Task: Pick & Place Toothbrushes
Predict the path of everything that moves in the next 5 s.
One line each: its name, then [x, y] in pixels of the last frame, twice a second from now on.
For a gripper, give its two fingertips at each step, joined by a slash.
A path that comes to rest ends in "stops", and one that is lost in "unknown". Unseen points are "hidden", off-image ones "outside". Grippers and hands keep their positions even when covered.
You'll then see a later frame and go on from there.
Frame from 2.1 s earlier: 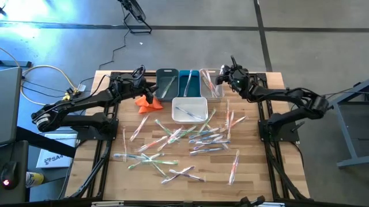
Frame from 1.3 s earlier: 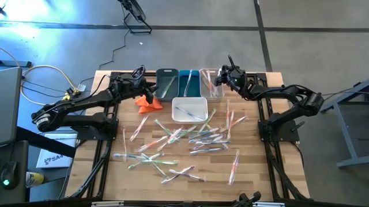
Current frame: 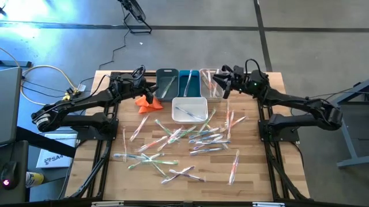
robot's right gripper: [213, 77]/[214, 76] [213, 78]/[214, 76] [209, 89]/[210, 86] [208, 95]/[208, 94] [213, 108]/[213, 107] [211, 116]/[212, 115] [213, 124]/[214, 118] [215, 126]/[215, 121] [215, 130]/[216, 125] stops

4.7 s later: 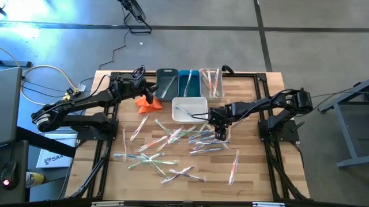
blue wrapped toothbrush: [204, 133] [204, 133] [204, 133] [204, 132] [204, 131] [204, 130] [200, 128] [196, 126] [194, 123] [193, 118] [199, 101]
blue wrapped toothbrush: [207, 151] [207, 151] [207, 151] [204, 151] [200, 152] [197, 152] stops
robot's right gripper: [216, 131]/[216, 127] [215, 131]/[216, 126] [215, 130]/[216, 126] [214, 131]/[215, 126] [215, 130]/[215, 128] [216, 131]/[216, 130] [211, 131]/[211, 130] [206, 132]/[206, 131] [202, 131]/[202, 130] [204, 124]/[204, 123] [211, 103]/[212, 102]

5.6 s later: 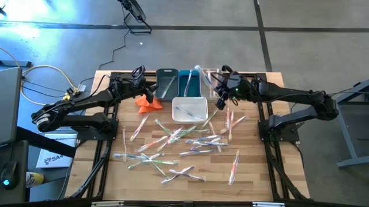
blue wrapped toothbrush: [207, 80] [194, 87] [186, 94] [186, 100] [188, 104] [188, 106] [188, 107] [189, 108] [190, 108] [192, 111] [192, 112]
robot's right gripper: [214, 89]/[214, 88] [200, 96]/[201, 95] [191, 102]/[191, 101] [199, 108]/[199, 107] [200, 112]/[200, 112] stops

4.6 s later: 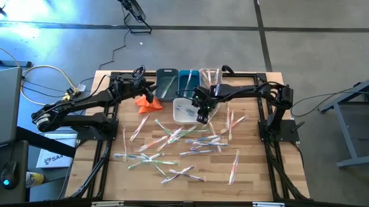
robot's right gripper: [199, 115]/[200, 112] [201, 113]/[201, 113] [200, 113]/[200, 113] [196, 112]/[196, 112] [197, 101]/[197, 101] [210, 91]/[210, 91] [216, 94]/[216, 94] [216, 95]/[216, 95] [215, 93]/[215, 93] [213, 100]/[213, 100] [220, 106]/[220, 106]

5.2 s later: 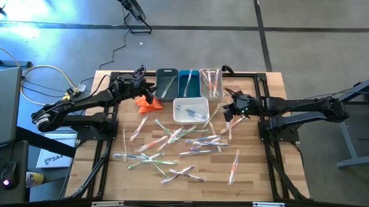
robot's right gripper: [224, 107]/[224, 107] [225, 109]/[225, 109] [216, 107]/[216, 107] [214, 102]/[214, 102] [214, 106]/[214, 103] [214, 115]/[214, 109] [214, 119]/[214, 114] [218, 120]/[217, 117] [218, 121]/[218, 121] [217, 123]/[217, 123] [212, 120]/[212, 120]

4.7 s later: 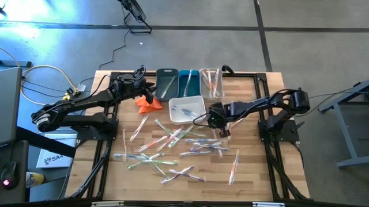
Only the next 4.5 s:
pale green wrapped toothbrush: [210, 123] [209, 117] [212, 121] [213, 122] [213, 122] [213, 122] [211, 121] [210, 120] [208, 112] [209, 105]
robot's left gripper: [155, 84]/[158, 87] [156, 85]/[158, 88] [157, 89]/[159, 92] [157, 90]/[159, 93] [157, 90]/[159, 93] [156, 89]/[158, 92] [156, 89]/[158, 92] [156, 89]/[158, 92] [157, 90]/[159, 93] [160, 104]/[162, 107]
robot's right gripper: [214, 123]/[214, 123] [213, 116]/[213, 116] [218, 122]/[218, 122] [218, 117]/[218, 117] [219, 124]/[219, 118] [218, 126]/[217, 121] [217, 123]/[217, 123] [216, 123]/[216, 123] [213, 115]/[213, 115] [214, 107]/[214, 107]

